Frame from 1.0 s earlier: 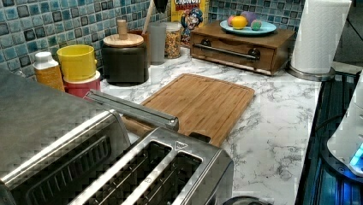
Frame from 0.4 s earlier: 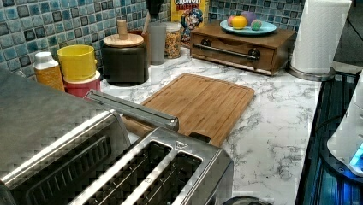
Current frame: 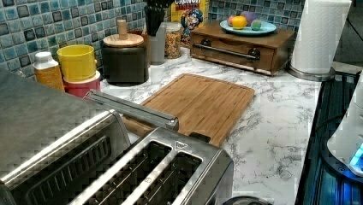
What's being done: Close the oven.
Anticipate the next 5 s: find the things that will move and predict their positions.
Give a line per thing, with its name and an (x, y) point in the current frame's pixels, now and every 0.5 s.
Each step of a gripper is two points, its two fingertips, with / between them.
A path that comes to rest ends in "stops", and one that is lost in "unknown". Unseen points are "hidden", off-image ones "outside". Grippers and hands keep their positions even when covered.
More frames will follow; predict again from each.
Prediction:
silver toaster oven door: (123, 121) (123, 121) (123, 121) (123, 121) (123, 121) (123, 121) (123, 121) (123, 121) (123, 121) (121, 118) (118, 115)
black robot gripper: (150, 35)/(154, 36) (153, 65)/(157, 66) (152, 90)/(157, 92) (146, 105)/(151, 107) (146, 110)/(150, 111) (144, 110)/(149, 112) (140, 108)/(144, 109) (138, 107)/(143, 109) (137, 108)/(142, 109) (133, 102)/(138, 104) (130, 96)/(134, 98)

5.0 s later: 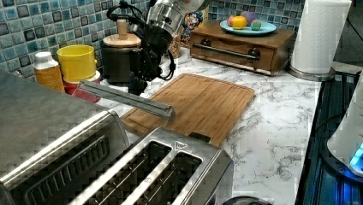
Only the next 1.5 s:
silver toaster oven door: (118, 115) (113, 111) (99, 108) (77, 108)
black robot gripper: (130, 96)/(134, 98) (123, 88)/(128, 90) (98, 87)/(103, 88) (59, 94)/(65, 95)

